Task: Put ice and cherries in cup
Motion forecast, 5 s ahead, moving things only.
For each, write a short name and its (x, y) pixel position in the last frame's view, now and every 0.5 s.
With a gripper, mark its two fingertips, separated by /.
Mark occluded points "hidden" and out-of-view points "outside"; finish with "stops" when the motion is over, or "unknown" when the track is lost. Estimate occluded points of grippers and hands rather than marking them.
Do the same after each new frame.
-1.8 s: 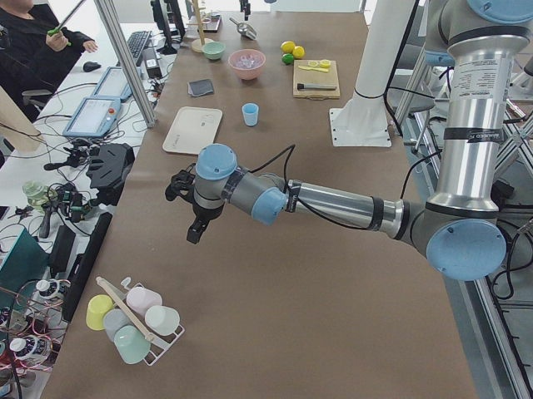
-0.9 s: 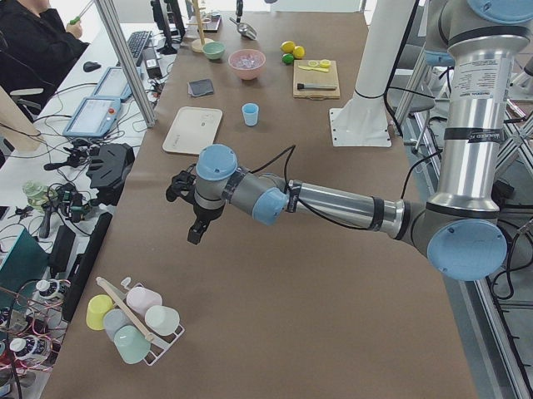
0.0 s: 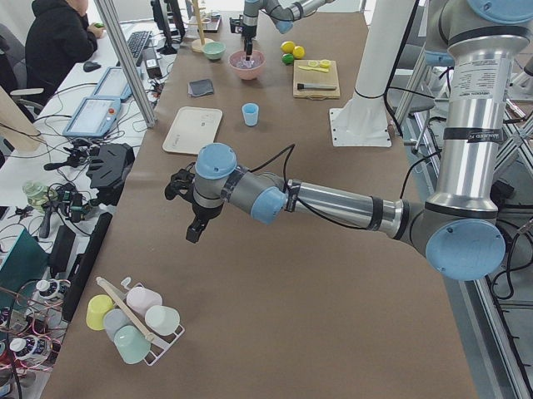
clear ice cube: (251, 65) (251, 65) (251, 65) (251, 65) (251, 65) (251, 65) (251, 65) (248, 61) (243, 67) (237, 74) (241, 84)
robot's right gripper: (247, 62)/(245, 53) (250, 67)/(248, 58) (250, 68)/(247, 58) (250, 68)/(248, 59) (249, 68)/(248, 62) (249, 67)/(248, 64) (249, 67)/(249, 64) (247, 64)/(247, 61) (239, 62)/(239, 59) (237, 77)/(238, 74) (245, 98)/(245, 95)

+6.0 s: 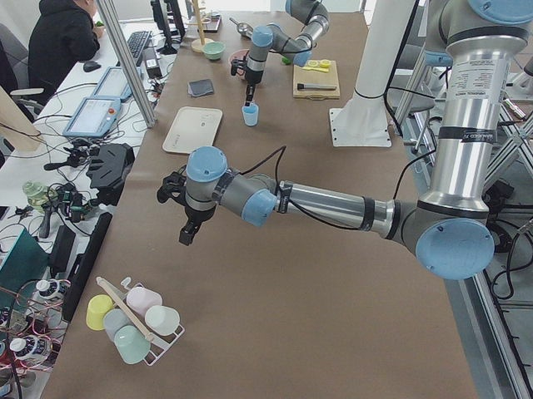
clear ice cube: hidden hidden hidden hidden (246, 65) (246, 65) (246, 65) (243, 63) (239, 62) (237, 61) (243, 79)
robot's right gripper: (246, 107)/(247, 104) (246, 109)/(246, 102) (236, 92)/(237, 82) (240, 66)/(237, 57) (244, 67)/(239, 59) (245, 68)/(241, 61) (245, 68)/(243, 64) (246, 70)/(244, 66) (244, 63)/(243, 61) (237, 64)/(236, 61) (243, 97)/(243, 94)

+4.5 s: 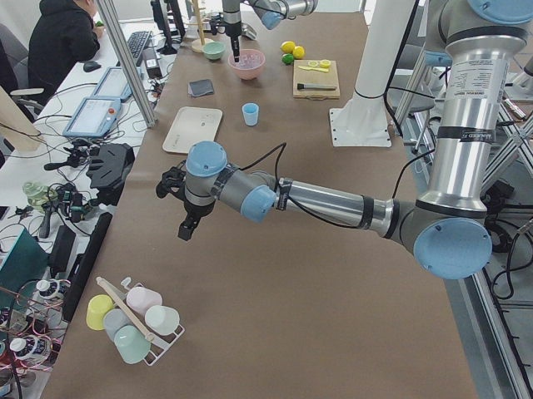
clear ice cube: (236, 61) (242, 79) (248, 97) hidden hidden hidden hidden hidden hidden hidden hidden
dark red cherries: hidden hidden hidden hidden (218, 187) (218, 187) (218, 187) (218, 187) (219, 187) (222, 183) (227, 153)
robot's left gripper: (187, 236)/(203, 213) (186, 239)/(201, 216) (186, 239)/(201, 215) (186, 234)/(201, 211) (183, 213)/(198, 192) (193, 179)/(207, 163) (199, 186)/(212, 173) (205, 191)/(217, 177) (210, 191)/(219, 178) (214, 188)/(220, 181) (215, 169)/(217, 167)
robot's right gripper: (237, 63)/(236, 61) (243, 95)/(243, 93) (250, 107)/(250, 104) (248, 106)/(248, 103) (246, 105)/(246, 94) (237, 60)/(236, 50) (242, 35)/(238, 26) stops

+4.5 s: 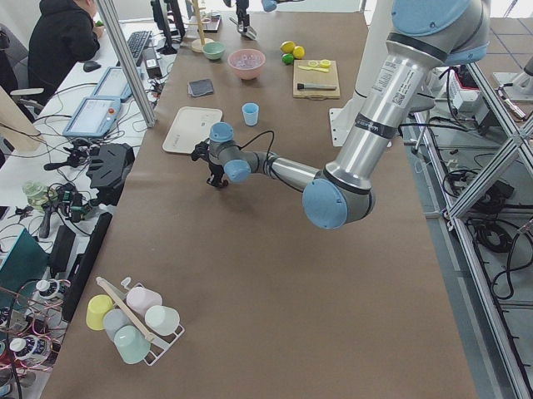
dark red cherries: (222, 185) (227, 154) (233, 124) (238, 102) (244, 102) (250, 102) hidden hidden hidden hidden hidden
robot's left gripper: (214, 188)/(220, 180) (215, 170)/(217, 168) (218, 123)/(220, 121) (238, 103)/(239, 102) (247, 102)/(248, 101) (246, 102)/(246, 100) (240, 105)/(242, 102) (238, 107)/(242, 98) (219, 138)/(226, 122) (196, 186)/(204, 165) (185, 226)/(195, 202)

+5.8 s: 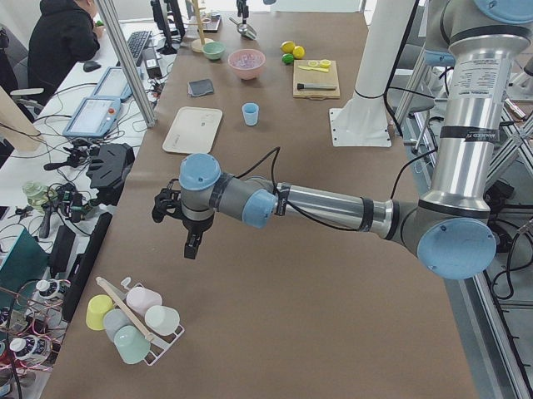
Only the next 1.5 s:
robot's left gripper: (193, 255)/(201, 228) (194, 273)/(201, 245) (195, 279)/(203, 252) (198, 281)/(205, 254)
robot's right gripper: (244, 26)/(239, 19) (243, 25)/(239, 18) (242, 17)/(239, 11) (242, 12)/(239, 5)

